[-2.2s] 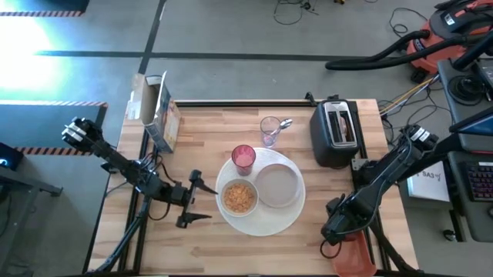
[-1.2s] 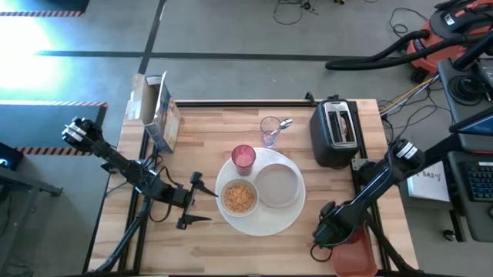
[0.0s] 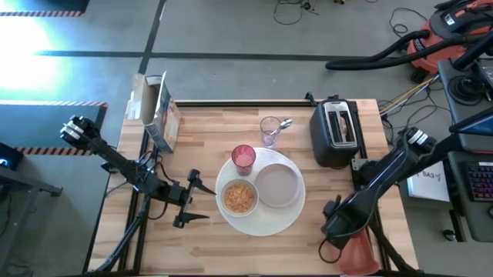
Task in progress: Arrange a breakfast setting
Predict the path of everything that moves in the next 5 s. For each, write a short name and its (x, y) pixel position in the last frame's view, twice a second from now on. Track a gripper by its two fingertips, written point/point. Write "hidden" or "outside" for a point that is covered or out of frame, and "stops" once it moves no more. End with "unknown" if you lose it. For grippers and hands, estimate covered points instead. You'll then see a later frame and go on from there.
shiny red fruit: hidden hidden (289, 186) (282, 177) (272, 161) (269, 157) (266, 154) stops
robot's right gripper: (344, 237)/(351, 226) (307, 212)/(312, 201) (284, 195)/(290, 183) (279, 191)/(284, 179) (267, 167)/(274, 155) (258, 155)/(266, 145) (258, 154)/(266, 144) (258, 154)/(266, 144) (257, 157)/(265, 144) (268, 155)/(277, 142) (304, 145)/(319, 136)

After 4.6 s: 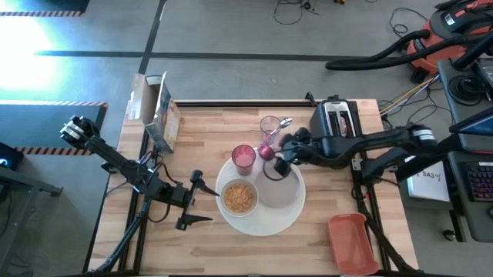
robot's right gripper: (273, 156)/(282, 142) (306, 145)/(321, 137) (317, 131)/(334, 122) (332, 127)/(349, 119) (338, 126)/(352, 121) (340, 130)/(351, 126) (340, 129)/(350, 125) (339, 128)/(350, 124) (340, 126)/(349, 123) (339, 127)/(346, 125) (338, 127)/(343, 125)

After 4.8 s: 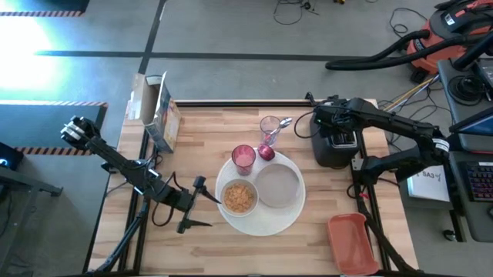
slice of toast: hidden hidden hidden (343, 126) (343, 126) hidden hidden hidden (341, 124) (322, 136) (290, 167)
robot's right gripper: (338, 127)/(345, 125) (338, 126)/(342, 125) (337, 126)/(343, 125) (337, 124)/(342, 123) (341, 125)/(345, 124) (343, 126)/(345, 125) (343, 126)/(344, 126) (343, 123)/(344, 123) (344, 114)/(345, 114) (326, 123)/(327, 123) (293, 156)/(294, 156)

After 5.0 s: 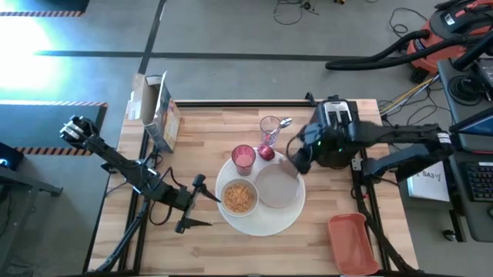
slice of toast: (290, 167) (281, 179) (280, 185) (280, 191) stops
robot's left gripper: (221, 203)/(213, 225) (222, 204)/(214, 225) (224, 205)/(216, 227) (226, 186)/(225, 209) (228, 183)/(227, 206) (231, 174)/(232, 197) (227, 189)/(221, 211) (220, 190)/(213, 211) (219, 192)/(211, 214) stops
robot's right gripper: (293, 156)/(294, 156) (282, 175)/(282, 175) (281, 178)/(282, 178) (282, 184)/(282, 182) (283, 184)/(283, 178) (282, 158)/(284, 154) (283, 137)/(287, 134) (283, 124)/(289, 122) (284, 121)/(287, 120) (285, 120)/(286, 120) (278, 117)/(279, 117)

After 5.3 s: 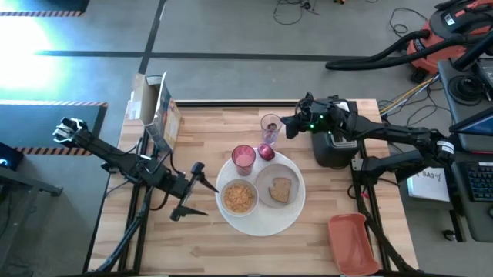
robot's left gripper: (219, 193)/(209, 214) (219, 193)/(209, 214) (220, 189)/(212, 210) (220, 186)/(213, 207) (220, 186)/(213, 208) (220, 185)/(214, 207) (220, 185)/(214, 207) (220, 185)/(214, 207) (220, 184)/(214, 206) (220, 171)/(219, 193) (217, 170)/(215, 192)
robot's right gripper: (281, 119)/(281, 119) (279, 125)/(281, 121) (277, 130)/(279, 122) (271, 128)/(273, 120) (269, 128)/(271, 120) (268, 129)/(270, 120) (266, 128)/(268, 120) (267, 127)/(267, 126) (268, 123)/(268, 123) (267, 115)/(267, 115) (264, 122)/(264, 122)

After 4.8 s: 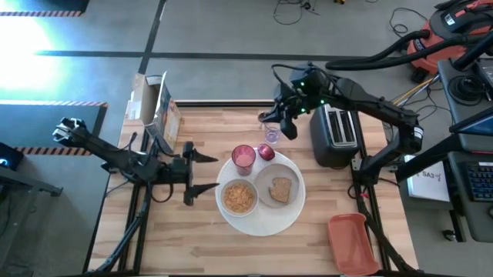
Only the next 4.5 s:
spoon with pink handle: (267, 124) (267, 127) (267, 132) (265, 147) (267, 163) (270, 193) (269, 211) (271, 219) (269, 221) (267, 221)
robot's left gripper: (219, 161)/(220, 183) (219, 175)/(216, 197) (231, 181)/(229, 202) (242, 203)/(232, 225) (247, 208)/(232, 226) (248, 199)/(237, 216) (265, 209)/(253, 225) (272, 216)/(260, 231) (273, 221)/(264, 232) (274, 220)/(267, 229)
robot's right gripper: (264, 119)/(264, 119) (264, 123)/(264, 123) (265, 128)/(265, 128) (266, 148)/(266, 148) (268, 156)/(268, 156) (283, 192)/(283, 192) (286, 210)/(286, 210) (291, 216)/(290, 216) stops

